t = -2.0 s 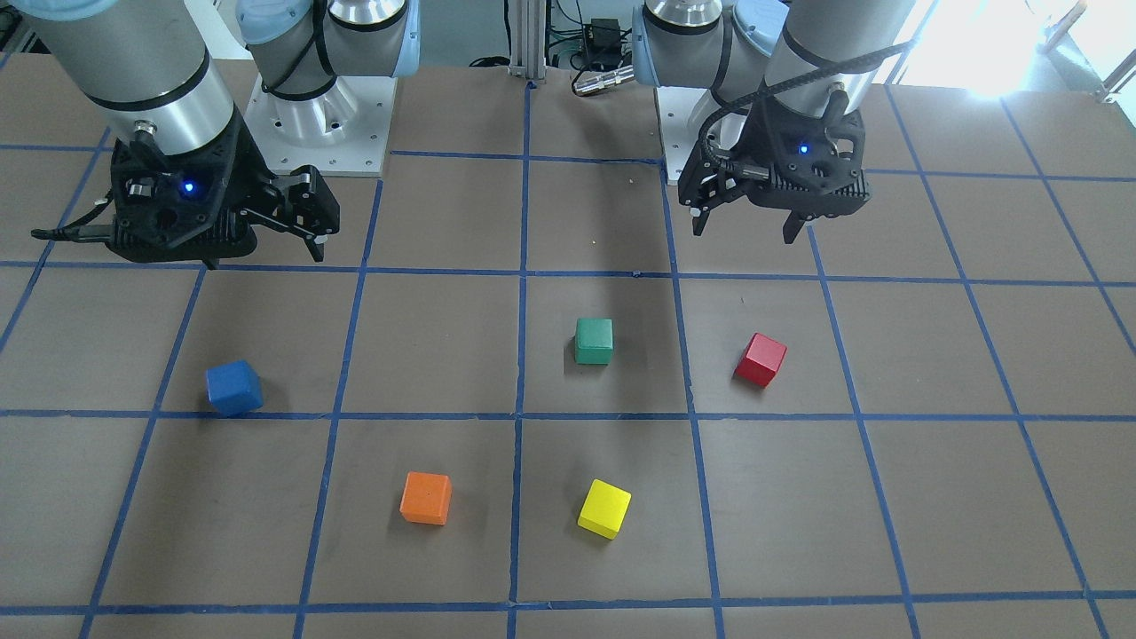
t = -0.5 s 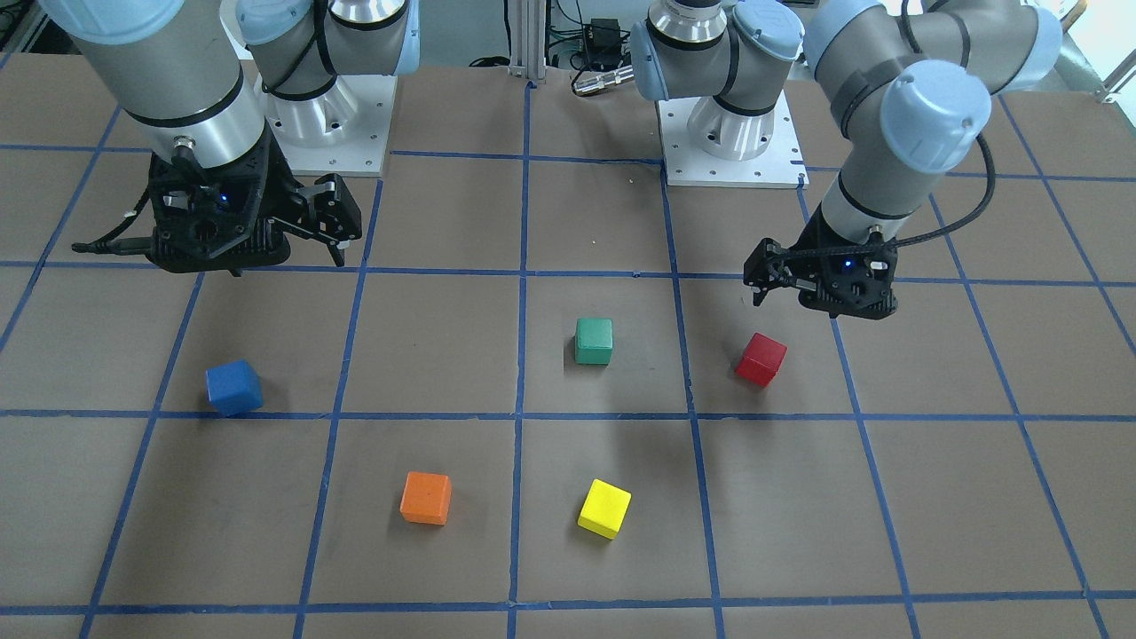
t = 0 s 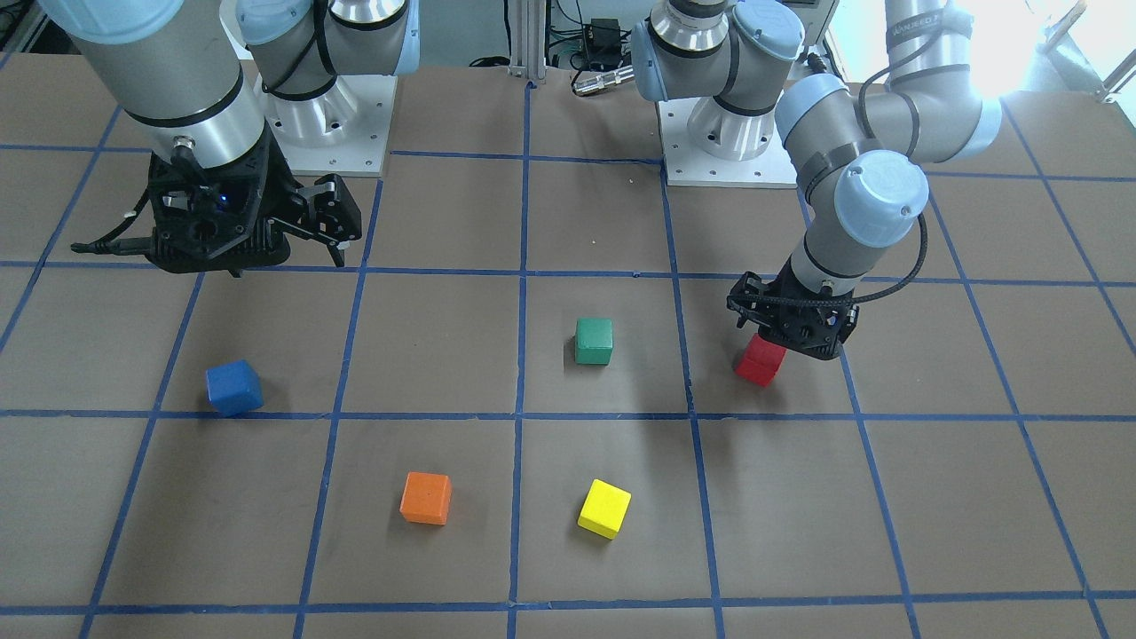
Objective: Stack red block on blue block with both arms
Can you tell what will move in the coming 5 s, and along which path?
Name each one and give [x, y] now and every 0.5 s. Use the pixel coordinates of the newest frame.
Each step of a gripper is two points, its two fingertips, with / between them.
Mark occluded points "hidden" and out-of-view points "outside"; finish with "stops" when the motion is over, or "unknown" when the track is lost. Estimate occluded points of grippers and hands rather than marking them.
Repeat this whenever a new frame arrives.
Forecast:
red block: [760, 360] hidden hidden hidden [559, 371] [512, 390] [466, 392] [461, 386] stops
robot's left gripper: [805, 343]/[744, 324] [795, 371]/[740, 351] [791, 371]/[755, 359] [742, 375]/[704, 370] [614, 371]/[573, 366] [523, 399]/[482, 392] [488, 390]/[451, 383] [486, 380]/[448, 372] [511, 370]/[446, 359] [670, 377]/[594, 376] [824, 333]/[738, 334]
robot's right gripper: [337, 259]/[243, 268] [337, 259]/[244, 268] [337, 259]/[244, 268] [337, 259]/[244, 267] [338, 258]/[245, 267] [337, 258]/[245, 267] [337, 259]/[245, 268] [337, 259]/[244, 268] [338, 260]/[245, 268] [353, 267]/[266, 273] [419, 315]/[341, 315]

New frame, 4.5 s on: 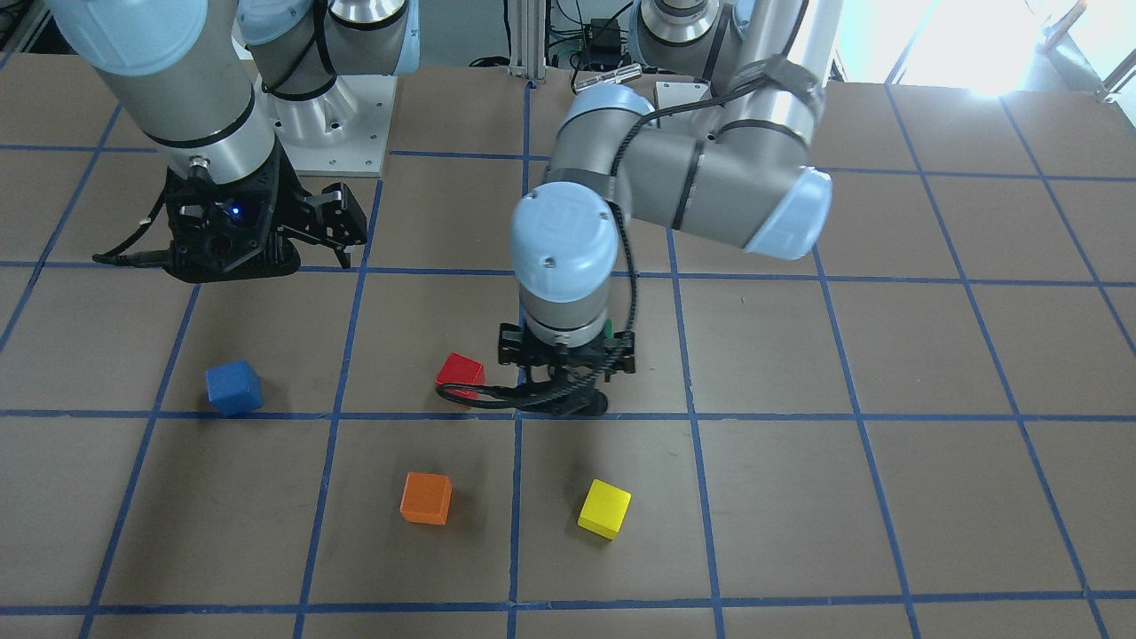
red block: [460, 380] [460, 380] [460, 380] [460, 380] [460, 380] [460, 380] [460, 380] [460, 379] [404, 375] [319, 369] [234, 364]
robot's left gripper: [665, 377]/[590, 375] [821, 334]/[736, 336] [833, 278]/[748, 280] [786, 273]/[704, 273] [776, 267]/[695, 265] stops
robot's right gripper: [352, 267]/[264, 272] [417, 314]/[339, 314] [467, 339]/[395, 339] [474, 351]/[406, 348] [484, 371]/[420, 366] [500, 381]/[437, 376] [496, 380]/[437, 373] [482, 369]/[446, 364] [438, 365]/[399, 362] [335, 347]/[291, 353] [252, 344]/[206, 354]

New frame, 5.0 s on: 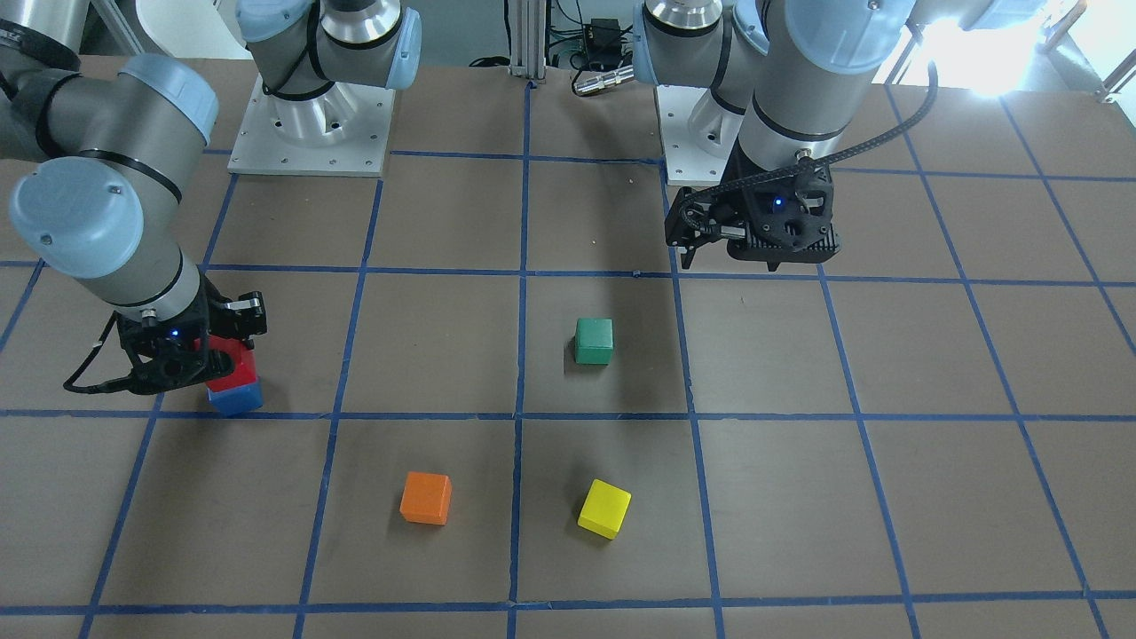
robot's left gripper: [768, 264]/[690, 263] [767, 266]/[689, 264] [767, 266]/[689, 265] [766, 268]/[688, 267] [765, 268]/[688, 266] [765, 267]/[688, 266] [764, 267]/[687, 266] [764, 265]/[687, 264] [773, 244]/[693, 242] stops
robot's right gripper: [250, 343]/[205, 354] [246, 352]/[202, 362] [243, 350]/[200, 361] [245, 349]/[200, 361] [246, 350]/[190, 364] [243, 348]/[166, 366] [277, 325]/[194, 341] [371, 273]/[284, 286] [379, 270]/[290, 283] [384, 269]/[297, 279] [394, 267]/[307, 274]

